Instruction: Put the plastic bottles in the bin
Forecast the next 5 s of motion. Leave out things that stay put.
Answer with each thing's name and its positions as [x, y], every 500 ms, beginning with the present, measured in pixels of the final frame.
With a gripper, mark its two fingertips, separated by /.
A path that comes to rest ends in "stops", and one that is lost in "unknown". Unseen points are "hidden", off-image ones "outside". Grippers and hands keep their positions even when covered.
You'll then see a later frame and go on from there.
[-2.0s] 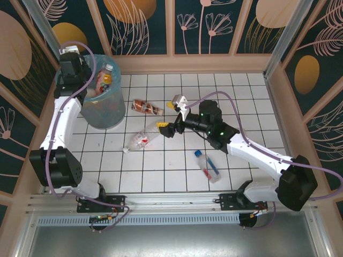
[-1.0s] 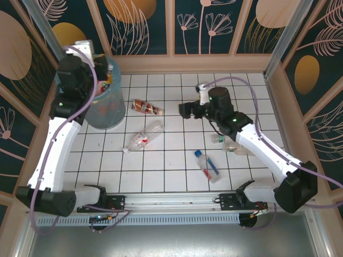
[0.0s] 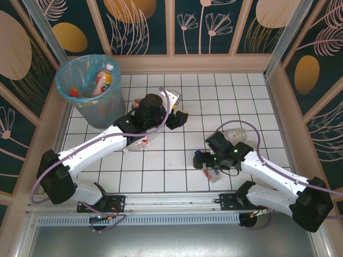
clear bottle with blue cap: [207, 167] [208, 167] [193, 143] [178, 125] [175, 122] [174, 119] [175, 122] [127, 83] [95, 64] [85, 79] [86, 89]
robot's left gripper: [177, 107]/[187, 113] [176, 105]/[186, 112] [174, 90]/[186, 95] [176, 86]/[187, 93] [178, 93]/[185, 103] [155, 86]/[164, 99] [180, 100]/[183, 104] [149, 75]/[155, 77] [66, 37]/[75, 35] [58, 63]/[73, 59] [66, 63]/[79, 60]
robot's right gripper: [197, 163]/[215, 164] [204, 171]/[212, 171] [191, 151]/[198, 151] [174, 130]/[179, 126] [170, 127]/[175, 122] [172, 128]/[176, 122] [171, 131]/[175, 125] [171, 126]/[181, 114] [169, 122]/[182, 111] stops

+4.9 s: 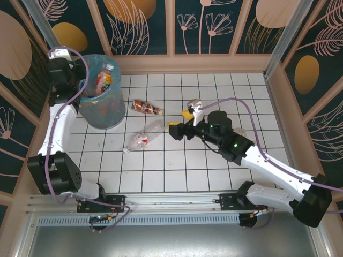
clear bottle with green-and-white label: hidden [242, 148] [242, 148] [242, 148] [239, 147] [237, 145] [234, 142] [214, 134] [205, 132] stops
robot's left gripper: [65, 63]/[78, 60] [110, 51]/[123, 53] [179, 99]/[189, 108] [204, 127]/[211, 139] [205, 127]/[212, 139] [202, 128]/[209, 140] [193, 130]/[198, 150] [200, 140]/[200, 156] [198, 141]/[198, 153] [199, 143]/[198, 152] [198, 143]/[198, 150]
robot's right gripper: [168, 124]/[182, 114] [207, 100]/[226, 105] [215, 112]/[232, 120] [254, 134]/[264, 152] [252, 139]/[258, 156] [251, 144]/[255, 156] [245, 131]/[249, 141] [211, 116]/[216, 126] [206, 119]/[210, 129] [204, 119]/[207, 129] [202, 118]/[205, 129]

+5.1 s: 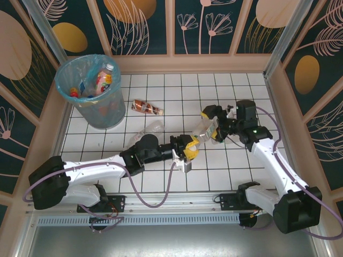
clear bottle with green-and-white label: [204, 132] [151, 78] hidden [88, 81] [90, 81] [91, 79] [90, 76] stops
square clear bottle with green neck band: [229, 137] [229, 137] [229, 137] [229, 137] [229, 137] [229, 137] [229, 137] [229, 137] [230, 137] [227, 139] [203, 128]
robot's left gripper: [199, 142]/[198, 149] [165, 77]/[174, 83] [75, 47]/[85, 45] [72, 65]/[81, 63] [84, 70]/[98, 68] [92, 71]/[105, 68] [79, 66]/[95, 63] [129, 97]/[142, 101] [137, 101]/[150, 105] [136, 101]/[149, 105] [154, 101]/[165, 105]
robot's right gripper: [201, 114]/[207, 129] [219, 80]/[229, 92] [188, 89]/[205, 92] [188, 94]/[208, 94] [188, 95]/[208, 95] [188, 96]/[208, 97] [200, 108]/[219, 97] [223, 134]/[236, 119] [223, 143]/[234, 130] [221, 142]/[228, 136] [189, 122]/[195, 115]

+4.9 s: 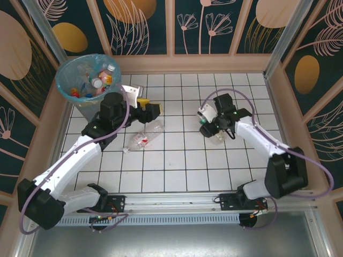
clear bottle with green-and-white label: [90, 76] [90, 76] [90, 76] hidden hidden hidden [90, 79] [91, 80] [95, 88] [96, 90] [92, 92]
square clear bottle with green neck band: [212, 132] [180, 120] [167, 116] [134, 79] hidden hidden hidden hidden hidden hidden [75, 70]
robot's left gripper: [149, 101]/[160, 105] [161, 99]/[169, 106] [168, 105]/[173, 111] [151, 80]/[154, 81] [75, 41]/[83, 40] [79, 66]/[87, 67] [78, 66]/[86, 66] [68, 70]/[80, 68] [79, 63]/[99, 63] [94, 78]/[100, 77] [93, 81]/[99, 81]
robot's right gripper: [203, 130]/[210, 123] [171, 122]/[174, 114] [163, 125]/[165, 115] [163, 122]/[169, 102] [163, 123]/[171, 102] [163, 129]/[172, 109] [163, 131]/[171, 110] [163, 132]/[171, 112] [162, 132]/[170, 112] stops

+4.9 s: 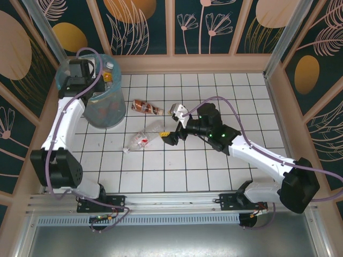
square clear bottle with green neck band: [74, 70] [80, 71] [87, 73] [88, 74] [87, 75] [87, 76] [87, 77] stops
robot's left gripper: [93, 80]/[99, 80] [89, 73]/[99, 72] [65, 42]/[77, 40] [70, 58]/[80, 55] [76, 72]/[87, 69] [72, 65]/[86, 58] [79, 69]/[89, 64] [62, 59]/[75, 59] [60, 58]/[81, 60] [73, 63]/[90, 63] [141, 113]/[155, 123]
robot's right gripper: [160, 133]/[168, 114] [158, 132]/[167, 114] [157, 133]/[165, 114] [156, 135]/[164, 117] [156, 136]/[164, 117] [156, 137]/[163, 118] [159, 140]/[166, 121] [158, 139]/[166, 120] [158, 139]/[166, 120] [156, 140]/[163, 121] [177, 119]/[190, 106]

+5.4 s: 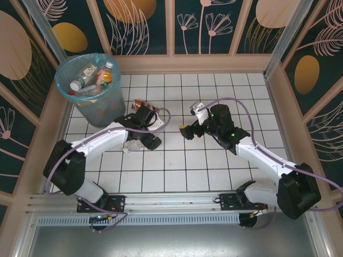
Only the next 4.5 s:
clear bottle with red-and-white label: [145, 137] [143, 136] [140, 123] [87, 39] [94, 61] [97, 71] stops
robot's left gripper: [146, 130]/[156, 142] [141, 132]/[151, 142] [142, 119]/[150, 125] [81, 33]/[96, 35] [88, 58]/[102, 59] [85, 66]/[103, 69] [81, 52]/[100, 52] [89, 60]/[99, 60] [87, 63]/[98, 62] [77, 51]/[96, 48]
robot's right gripper: [181, 127]/[194, 114] [179, 133]/[191, 120] [176, 134]/[188, 120] [167, 135]/[178, 118] [167, 135]/[178, 119] [166, 137]/[176, 121] [165, 138]/[175, 122] [163, 141]/[173, 125] [159, 142]/[169, 126] [154, 128]/[166, 113]

